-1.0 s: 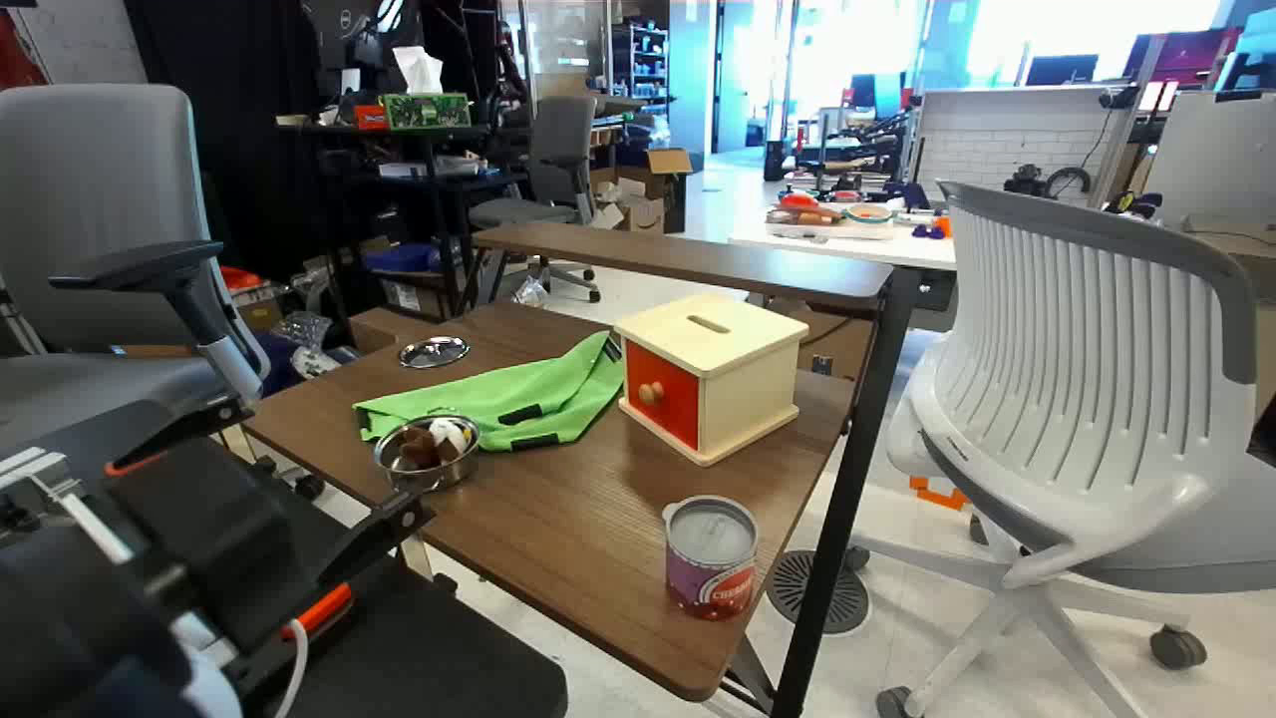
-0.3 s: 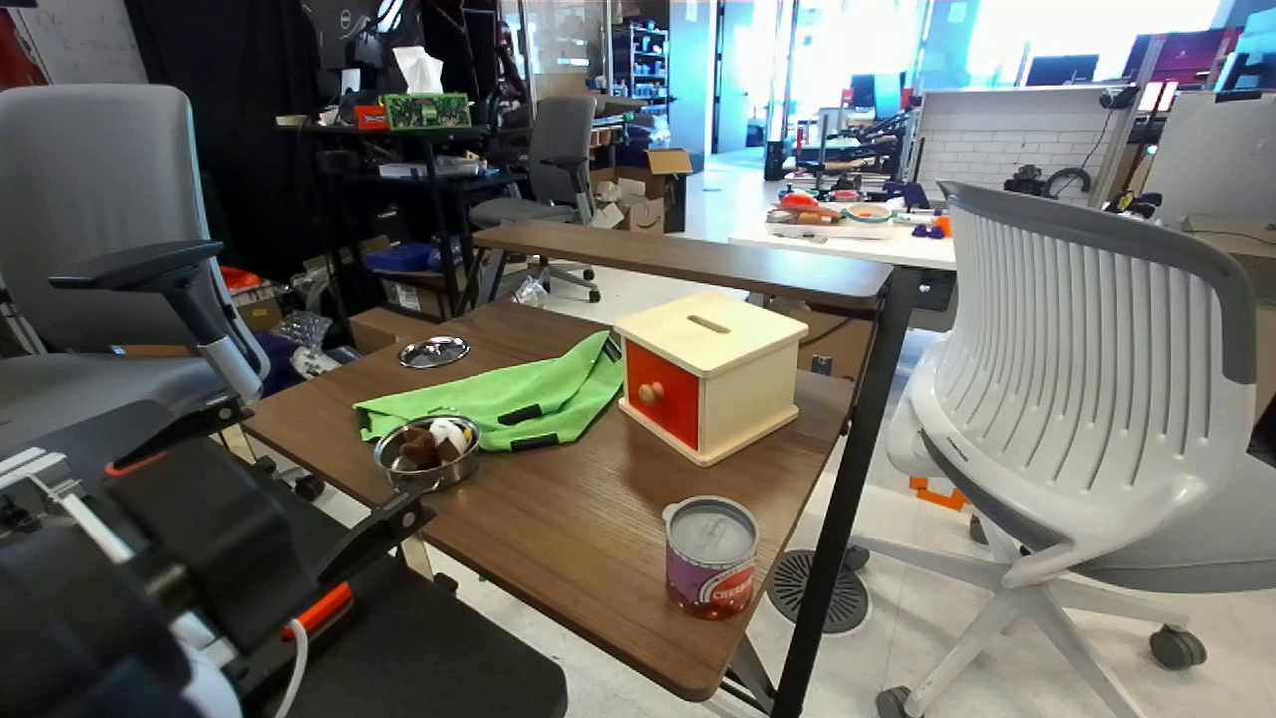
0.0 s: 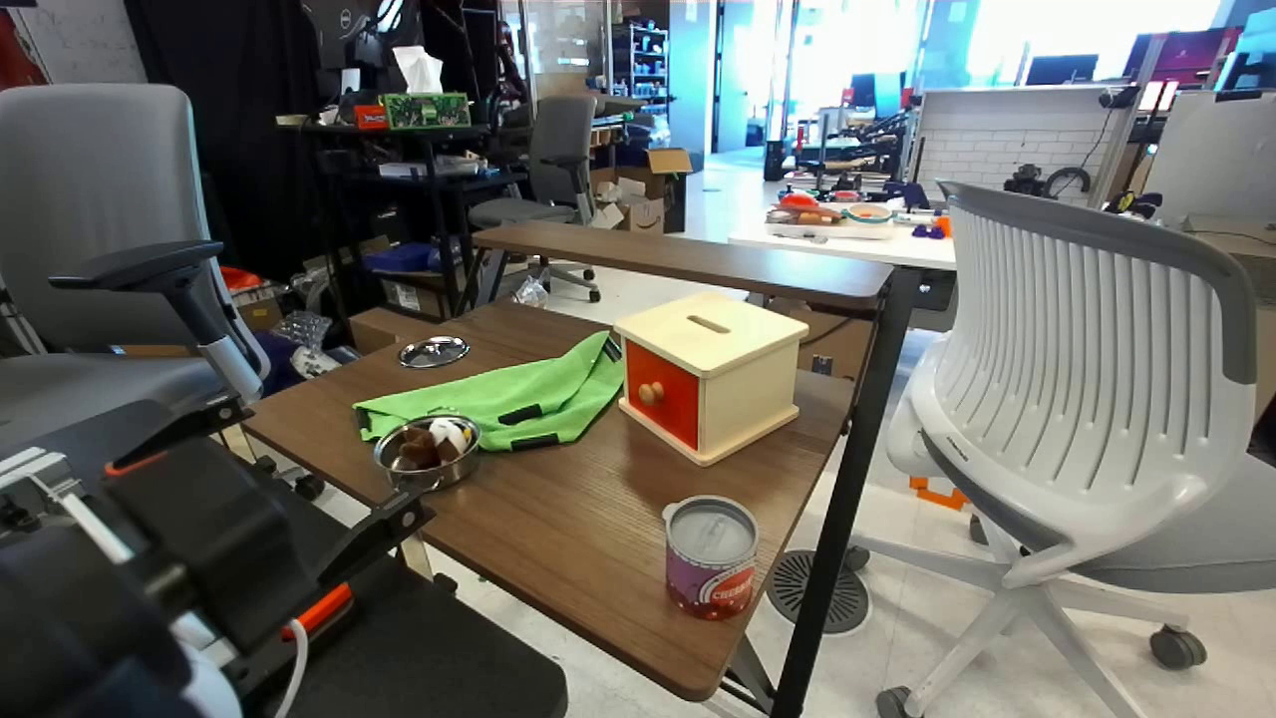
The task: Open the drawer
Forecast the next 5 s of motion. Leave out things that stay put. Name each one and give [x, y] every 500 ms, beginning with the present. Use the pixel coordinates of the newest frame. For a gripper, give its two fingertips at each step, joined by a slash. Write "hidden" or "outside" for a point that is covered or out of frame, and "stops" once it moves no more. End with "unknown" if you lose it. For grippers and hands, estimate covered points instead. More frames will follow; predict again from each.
gripper: outside outside [578, 180]/[520, 183] [590, 337]/[540, 310] [620, 398]/[576, 360] [654, 414]/[605, 380] [672, 425]/[621, 394] [666, 423]/[618, 393] [660, 408]/[640, 395] stops

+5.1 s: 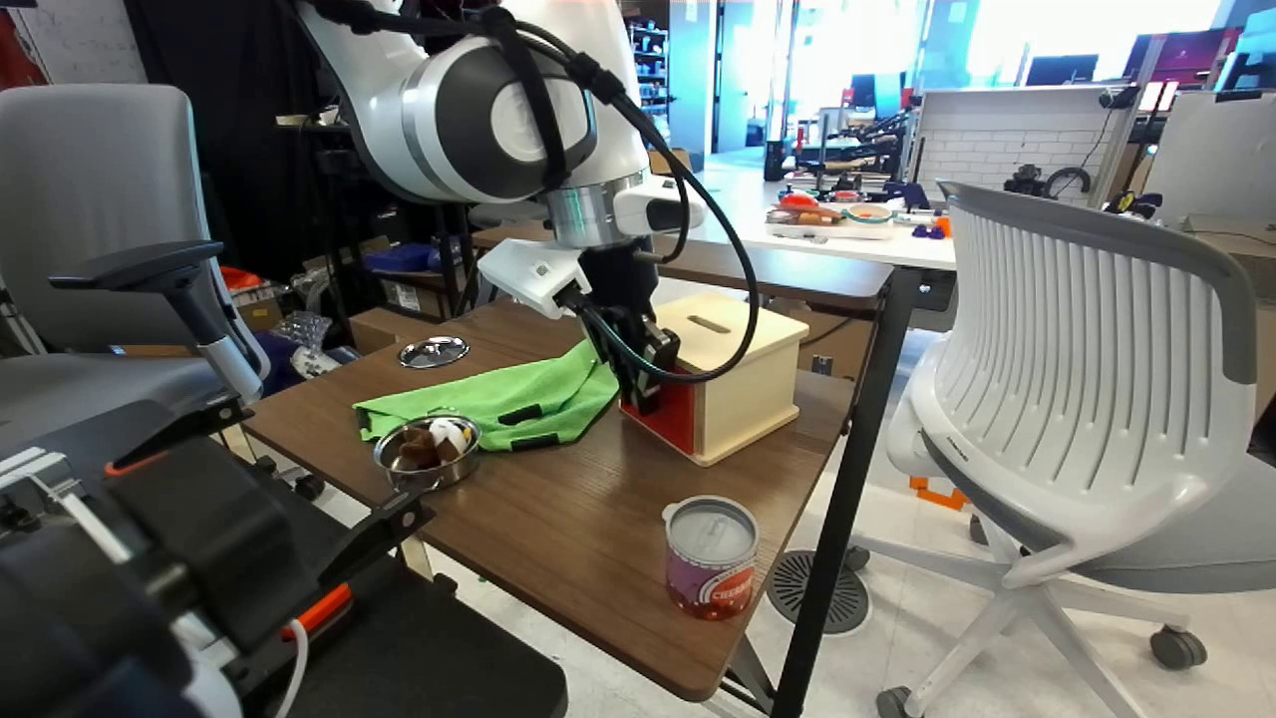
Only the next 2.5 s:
wooden drawer with red front: [700, 381] [678, 391] [664, 398] stops
gripper: [648, 413]/[634, 404] [622, 427]/[607, 417] [602, 437]/[588, 427] [588, 450]/[570, 436] [579, 469]/[537, 436] [580, 399]/[528, 367]

